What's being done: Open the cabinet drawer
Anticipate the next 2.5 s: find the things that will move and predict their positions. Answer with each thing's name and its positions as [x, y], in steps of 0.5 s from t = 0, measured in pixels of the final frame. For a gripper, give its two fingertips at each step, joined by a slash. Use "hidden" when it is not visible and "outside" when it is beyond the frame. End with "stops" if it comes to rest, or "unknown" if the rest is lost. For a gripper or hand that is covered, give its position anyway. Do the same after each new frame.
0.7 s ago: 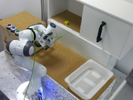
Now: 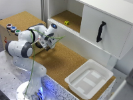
wooden drawer with black handle: [36, 42] [37, 43] [38, 44] [39, 45] stops
gripper: [47, 45]/[46, 44] [49, 46]/[47, 44] [50, 47]/[49, 45] [51, 47]/[50, 46] [52, 50]/[49, 46] [52, 47]/[48, 42]

